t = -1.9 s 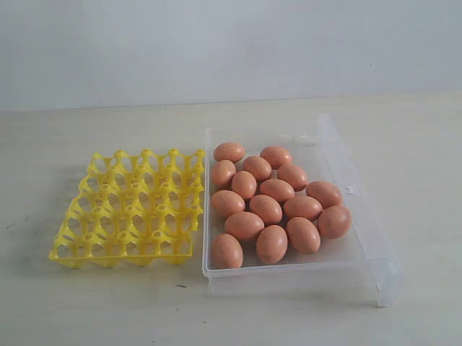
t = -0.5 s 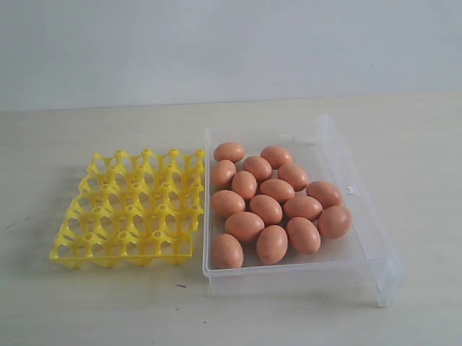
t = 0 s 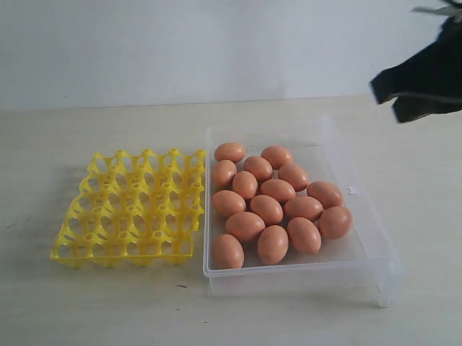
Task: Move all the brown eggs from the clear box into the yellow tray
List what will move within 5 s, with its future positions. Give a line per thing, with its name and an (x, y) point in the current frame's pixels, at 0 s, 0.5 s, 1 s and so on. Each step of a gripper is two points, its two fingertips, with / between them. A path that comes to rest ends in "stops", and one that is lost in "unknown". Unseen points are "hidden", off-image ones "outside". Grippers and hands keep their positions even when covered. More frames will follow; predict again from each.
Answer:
brown egg: (302, 208) (302, 208) (302, 208) (303, 209) (303, 211) (304, 213) (279, 181) (237, 128) hidden hidden hidden
brown egg: (277, 190) (277, 190) (277, 190) (277, 190) hidden hidden hidden (269, 184) stops
brown egg: (324, 194) (324, 194) (324, 194) (324, 194) (324, 195) (324, 196) (322, 196) (320, 195) (314, 191) stops
brown egg: (334, 222) (334, 222) (334, 222) (334, 222) (336, 223) (337, 223) (334, 221) (328, 218) (328, 213) stops
robot's right gripper: (393, 115)/(393, 115) (308, 164)/(319, 159) (267, 185)/(288, 166) (282, 210)/(291, 185) (284, 223)/(293, 189) (284, 232)/(293, 202) (263, 205)/(275, 180) (203, 116)/(232, 102) (94, 92)/(128, 83) (65, 119)/(94, 110) (71, 141)/(98, 133)

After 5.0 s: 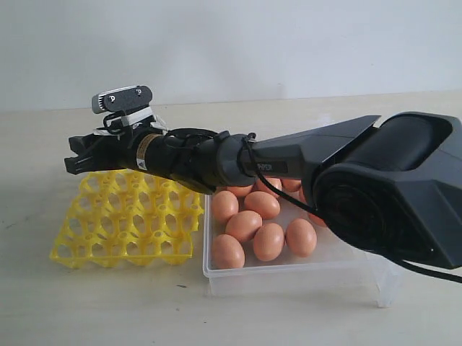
robot's right gripper: (71, 141)/(98, 133) (79, 141)/(105, 132) (76, 137)/(104, 128) (70, 130)/(105, 120) (112, 121)/(113, 121) (241, 106)/(267, 105) (286, 78)/(315, 73) (293, 116)/(317, 107) (294, 185)/(315, 177) (274, 204)/(302, 195) (272, 224)/(299, 216)

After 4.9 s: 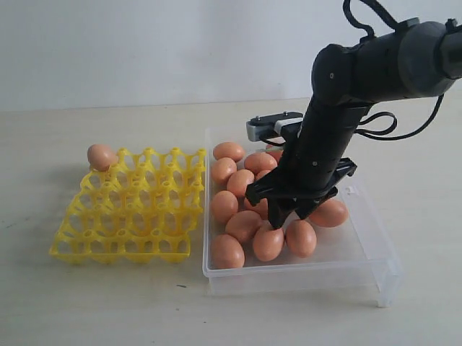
brown egg: (262, 205) (262, 205) (262, 205) (262, 206) (261, 206) (250, 198) (199, 169) (148, 140) (120, 125) (125, 130) (127, 131)
brown egg: (301, 237) (310, 247) (314, 244) (311, 236) (291, 217) (286, 214) (278, 214) (269, 214) (264, 214) stops
brown egg: (328, 213) (334, 212) (332, 213) (331, 213) (327, 215) (319, 223) (309, 226) (299, 230) (293, 232) stops
brown egg: (268, 241) (266, 244) (264, 245) (263, 246) (270, 251) (279, 256) (276, 255) (273, 254) stops
robot's right gripper: (272, 223)/(299, 214) (287, 234)/(314, 226) (287, 241)/(315, 234) (248, 182)/(272, 171) (245, 216)/(266, 199) (240, 198)/(261, 182) (190, 87)/(221, 75) (105, 106)/(138, 99) (99, 135)/(127, 127) (112, 137)/(139, 130) (111, 138)/(139, 131)

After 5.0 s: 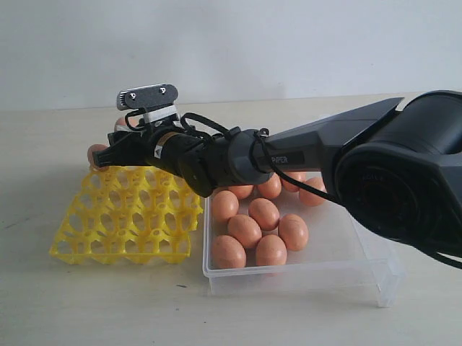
brown egg: (127, 131) (128, 155) stops
brown egg: (264, 214) (264, 214) (264, 214) (264, 214) (264, 214) (264, 216) (264, 216) (255, 172) hidden hidden hidden
brown egg: (271, 253) (271, 253) (271, 253) (271, 253) (271, 253) (280, 257) (289, 261) stops
brown egg: (245, 231) (245, 231) (245, 231) (245, 231) (245, 231) (249, 236) (254, 240) (253, 235) (256, 231) (259, 226) (250, 227)
robot's right gripper: (111, 138)/(139, 131) (107, 135)/(139, 127) (113, 131)/(144, 124) (208, 152)/(210, 151) (253, 185)/(285, 171) (236, 211)/(265, 197) (240, 220)/(268, 204) (230, 164)/(254, 149) (125, 51)/(164, 45) (123, 109)/(154, 105) (132, 134)/(160, 130)

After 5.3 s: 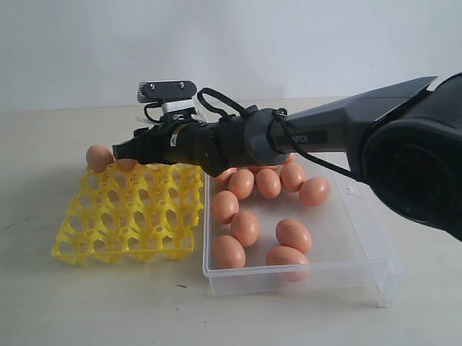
brown egg: (269, 184) (269, 184) (269, 184) (269, 184) (269, 184) (269, 184) (271, 184) (269, 144) (222, 97) hidden hidden
brown egg: (314, 191) (314, 191) (314, 191) (314, 191) (314, 191) (318, 194) (322, 197) (322, 196) (316, 189) (307, 180) (302, 186)
brown egg: (292, 177) (292, 177) (292, 177) (292, 177) (292, 177) (299, 178) (303, 178) (295, 178) (283, 178) (278, 185) (276, 201)
robot's right gripper: (134, 143)/(162, 139) (137, 140)/(170, 135) (167, 109)/(169, 109) (271, 148)/(300, 136) (257, 158)/(287, 152) (253, 179)/(279, 172) (251, 183)/(277, 177) (251, 171)/(275, 164) (190, 49)/(223, 44) (158, 101)/(187, 97) (151, 124)/(178, 119)

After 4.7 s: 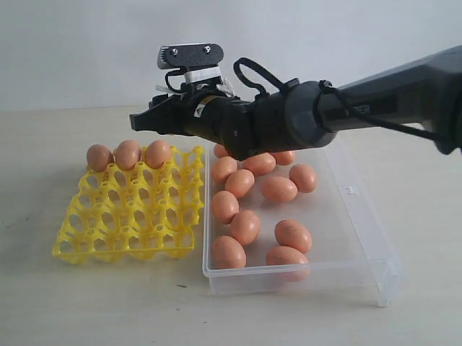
brown egg: (303, 177) (301, 191) (300, 192) (299, 192) (298, 198) (292, 205) (291, 206) stops
brown egg: (279, 189) (275, 208) (274, 207) (274, 206) (267, 206) (262, 206) (261, 206) (261, 206) (260, 206) (256, 207) (252, 209)
robot's right gripper: (152, 109)/(180, 104) (158, 127)/(185, 122) (164, 140)/(189, 135) (163, 139)/(189, 134) (144, 116)/(174, 108) outside (323, 22)/(355, 1) (264, 205)/(284, 197) (273, 181)/(303, 173) (270, 194)/(300, 188) (266, 206)/(294, 200)

